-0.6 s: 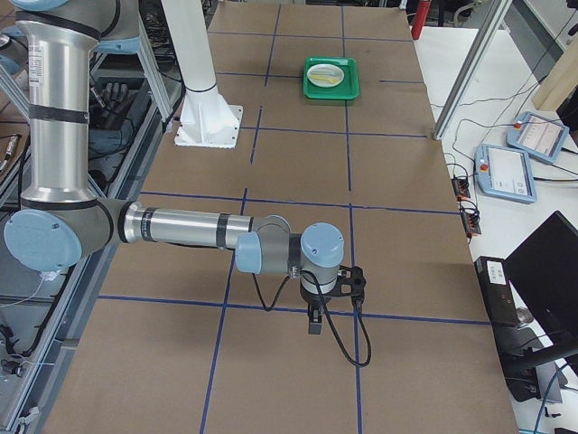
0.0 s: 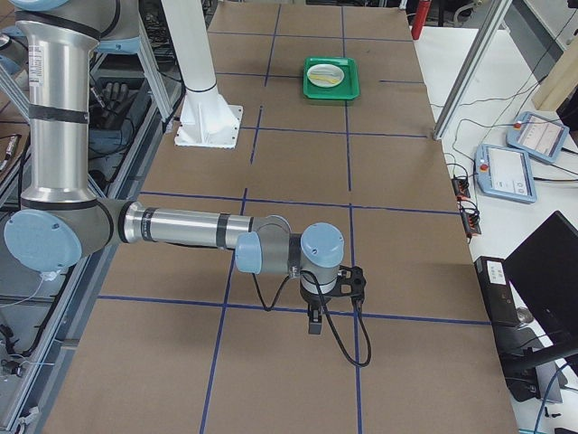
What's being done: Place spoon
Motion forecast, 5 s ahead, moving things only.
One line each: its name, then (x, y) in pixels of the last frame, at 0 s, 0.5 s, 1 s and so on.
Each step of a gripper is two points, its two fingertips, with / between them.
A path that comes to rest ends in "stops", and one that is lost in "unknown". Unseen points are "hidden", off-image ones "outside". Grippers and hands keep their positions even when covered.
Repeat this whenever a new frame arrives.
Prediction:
right gripper: outside outside outside (332, 46)/(333, 42) (327, 69)/(328, 64) (324, 76)/(326, 71) (323, 79)/(325, 75) stops

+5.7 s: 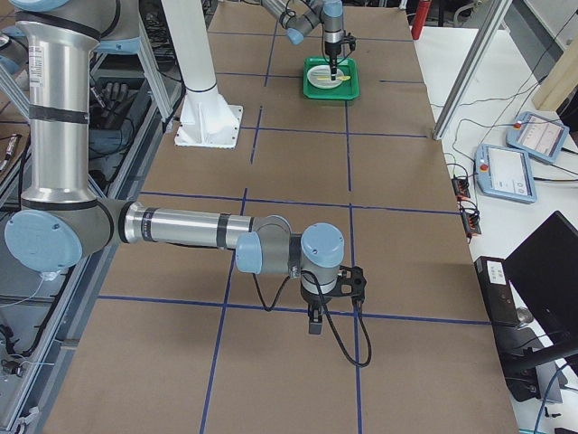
yellow plastic spoon: (335, 79) (333, 85) (331, 91) stops
right gripper: (333, 80)/(333, 78) (331, 86)/(331, 84) (329, 92)/(329, 90) (330, 90)/(330, 87) (333, 75)/(333, 71) (335, 61)/(335, 57) outside outside outside outside outside

